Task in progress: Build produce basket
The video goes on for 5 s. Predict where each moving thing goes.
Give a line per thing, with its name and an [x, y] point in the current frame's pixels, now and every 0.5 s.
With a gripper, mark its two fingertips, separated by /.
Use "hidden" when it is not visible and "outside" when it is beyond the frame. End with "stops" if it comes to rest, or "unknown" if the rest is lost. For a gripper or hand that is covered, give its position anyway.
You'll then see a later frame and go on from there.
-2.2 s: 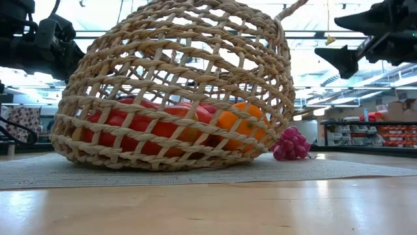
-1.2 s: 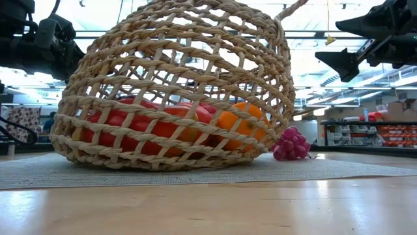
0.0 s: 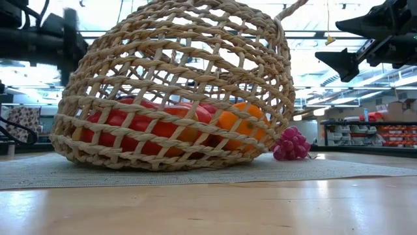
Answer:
robot's left gripper: [112, 60]/[113, 60] [90, 72]/[91, 72] [102, 105]/[107, 103] [109, 117]/[125, 110] [131, 118]/[146, 113] [138, 136]/[149, 133] [142, 135]/[152, 128] [135, 137]/[142, 132] [139, 135]/[142, 133] [138, 120]/[144, 117] [125, 120]/[134, 117]

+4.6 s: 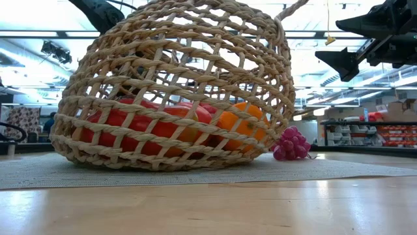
robot's left gripper: [134, 120]/[141, 116] [124, 120]/[133, 116] [122, 114]/[130, 111] [120, 131]/[131, 128] [125, 133]/[136, 130] [123, 131]/[130, 129] [123, 120]/[129, 117] [118, 117]/[125, 116] [101, 105]/[115, 107] [103, 124]/[118, 126] [85, 117]/[97, 122]

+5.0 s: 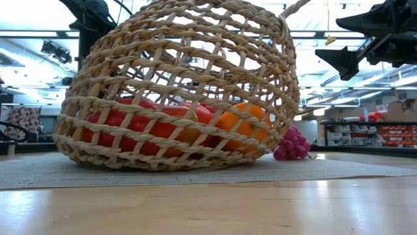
robot's left gripper: [85, 117]/[97, 122] [85, 114]/[94, 118] [90, 114]/[102, 119] [89, 126]/[103, 132] [86, 140]/[95, 147] [90, 142]/[98, 148] [118, 110]/[129, 111] [159, 34]/[170, 24] outside outside outside/[190, 1]

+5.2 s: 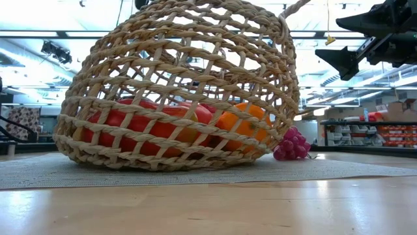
yellow fruit: hidden hidden hidden hidden hidden [225, 17] [227, 20] [227, 52] [224, 61] [231, 87] [244, 102]
robot's left gripper: outside [192, 2]/outside outside outside [218, 2]/outside [225, 28]/[231, 18] [232, 26]/[222, 39] [236, 54]/[219, 69] [224, 72]/[213, 75] [222, 75]/[216, 74] [222, 54]/[220, 53]

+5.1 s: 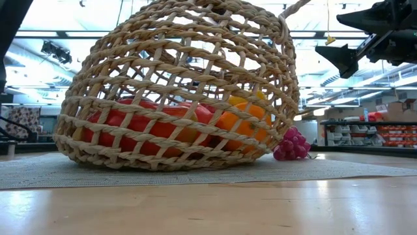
robot's left gripper: [227, 34]/[228, 32] [183, 18]/[189, 25] [157, 41]/[168, 49] [128, 95]/[142, 101] [95, 119]/[114, 125] [91, 122]/[112, 128] [97, 124]/[118, 129] [103, 117]/[122, 122] [94, 127]/[114, 132] [92, 130]/[107, 140] [94, 128]/[105, 140]

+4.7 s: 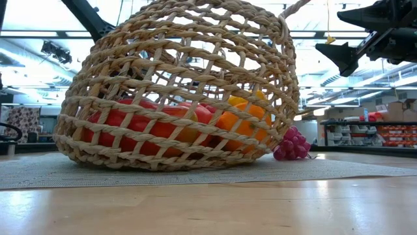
robot's left gripper: [93, 128]/[105, 140] [94, 129]/[105, 140] [103, 127]/[112, 137] [106, 126]/[114, 134] [117, 106]/[129, 106] [131, 75]/[142, 64] [151, 38]/[157, 17] [162, 5]/outside outside outside outside

